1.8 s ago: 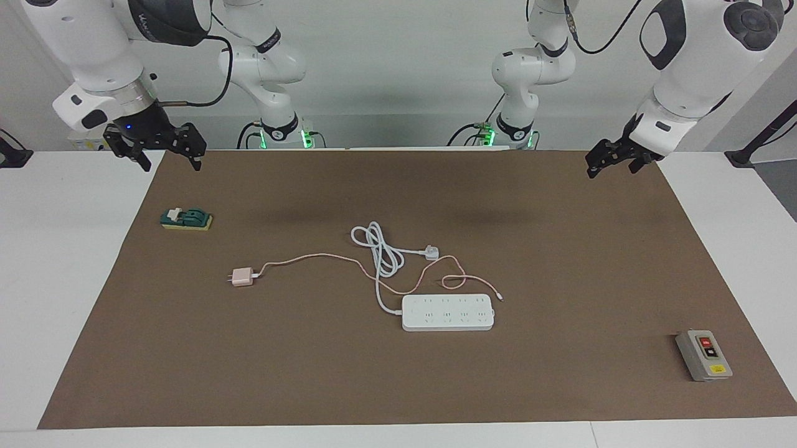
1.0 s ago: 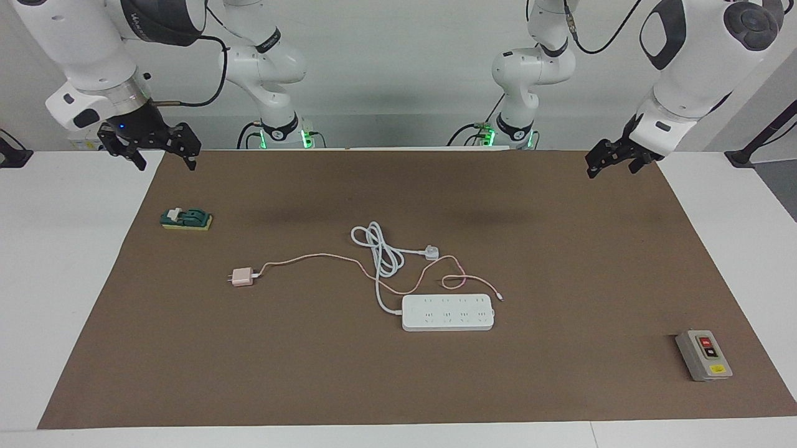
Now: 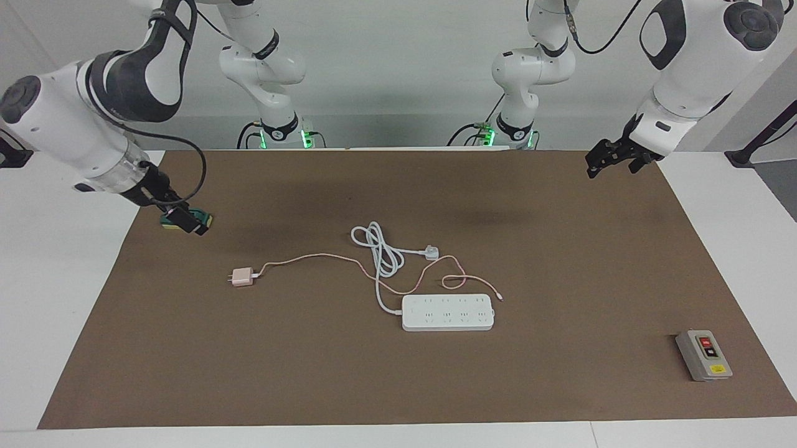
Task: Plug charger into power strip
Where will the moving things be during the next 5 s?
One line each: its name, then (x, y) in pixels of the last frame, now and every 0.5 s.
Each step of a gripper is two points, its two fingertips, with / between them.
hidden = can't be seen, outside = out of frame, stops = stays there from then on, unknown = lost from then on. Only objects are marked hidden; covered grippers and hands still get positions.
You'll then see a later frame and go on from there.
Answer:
pink charger with cable: (242, 276) (242, 276) (242, 276) (242, 276) (242, 276) (246, 272) (254, 269) (298, 265) (380, 254) (452, 235) (464, 226)
robot's left gripper: (593, 174)/(631, 169) (593, 174)/(631, 169) (593, 174)/(631, 169) (593, 174)/(631, 169) (593, 174)/(631, 169) (593, 174)/(632, 169) (593, 173)/(632, 168) (593, 173)/(632, 168) (593, 173)/(632, 168) (570, 170)/(607, 169) (556, 196)/(582, 209)
robot's right gripper: (186, 208)/(204, 230) (210, 229)/(214, 259) (230, 248)/(229, 279) (237, 254)/(236, 285) (238, 257)/(237, 287) (245, 266)/(245, 281) (251, 266)/(252, 281) (307, 258)/(307, 276) (400, 244)/(400, 263) (454, 225)/(457, 242) (460, 220)/(463, 237)

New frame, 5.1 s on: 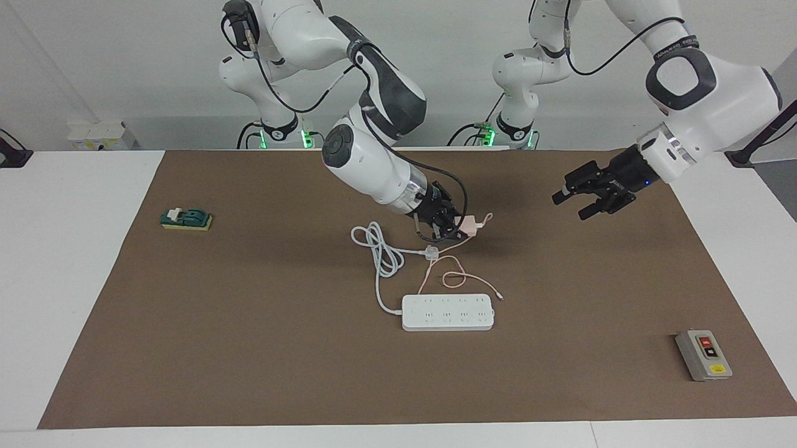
pink charger with cable: (466, 225) (465, 225) (464, 226) (464, 227) (464, 227) (465, 227) (477, 230) (508, 238) (522, 251) (504, 279) (502, 287)
robot's left gripper: (557, 201)/(581, 215) (532, 230)/(538, 247) (497, 226)/(496, 244) (477, 213)/(474, 231) (467, 210)/(465, 227) (460, 216)/(459, 222) (465, 217)/(464, 224) (517, 228)/(520, 236) (511, 247)/(520, 255) (508, 275)/(518, 284) (502, 285)/(510, 295)
robot's right gripper: (460, 220)/(463, 237) (459, 220)/(462, 237) (458, 221)/(461, 238) (458, 221)/(461, 238) (458, 221)/(461, 238) (458, 220)/(462, 238) (457, 216)/(460, 243) (431, 223)/(429, 260) (335, 225)/(329, 264) (270, 212)/(280, 244) (202, 216)/(239, 230)

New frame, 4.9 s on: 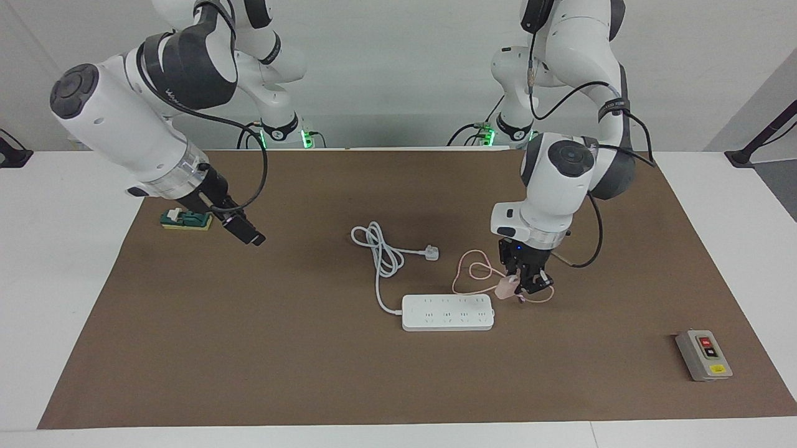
pink charger with cable: (507, 286) (489, 290) (488, 295) (489, 296) (485, 295) stops
robot's left gripper: (505, 284)/(513, 294) (495, 288)/(500, 298) (494, 293)/(499, 303) (495, 294)/(499, 304) (492, 294)/(496, 303) stops
robot's right gripper: (221, 217)/(250, 236) (151, 197)/(201, 198) (159, 158)/(206, 157) (153, 161)/(200, 162) (155, 156)/(203, 157) (158, 152)/(205, 153) stops

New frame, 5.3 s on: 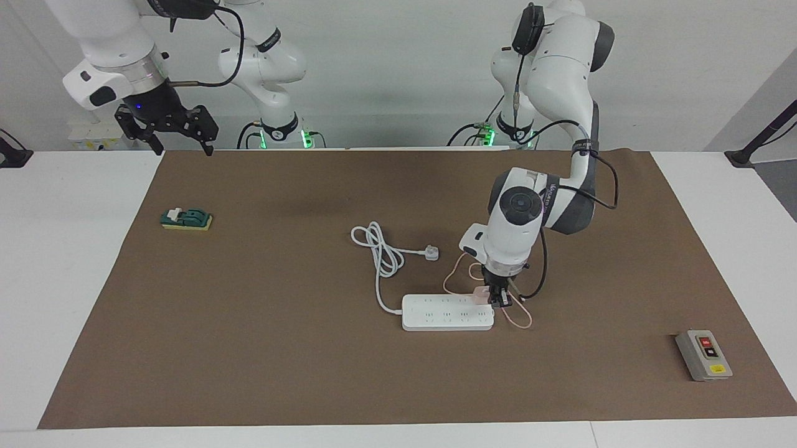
robot's left gripper: (489, 292)/(492, 303) (489, 293)/(491, 304) (488, 292)/(491, 303) (488, 292)/(492, 302) (488, 292)/(492, 302) (488, 292)/(492, 302) (488, 292)/(493, 302) (475, 293)/(486, 319) (480, 282)/(498, 314) (496, 211)/(526, 240) (534, 148)/(578, 162)

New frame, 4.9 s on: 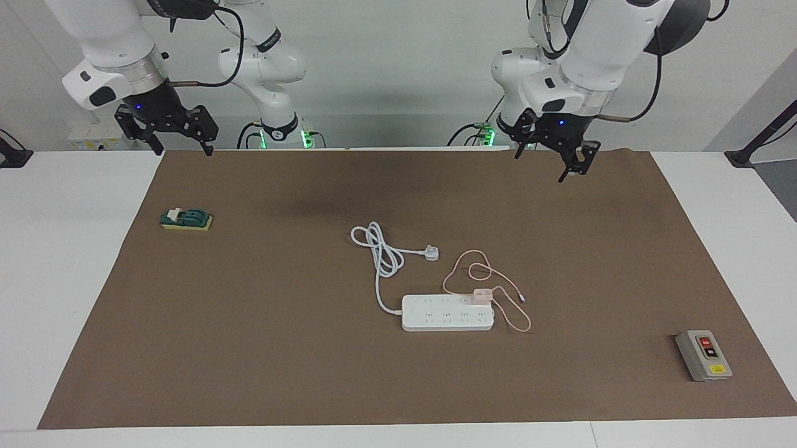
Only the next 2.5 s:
robot's left gripper: (521, 157)/(561, 178) (565, 145)/(609, 147) (574, 144)/(617, 143) (585, 151)/(627, 149) (593, 158)/(634, 155) (590, 168)/(630, 165)

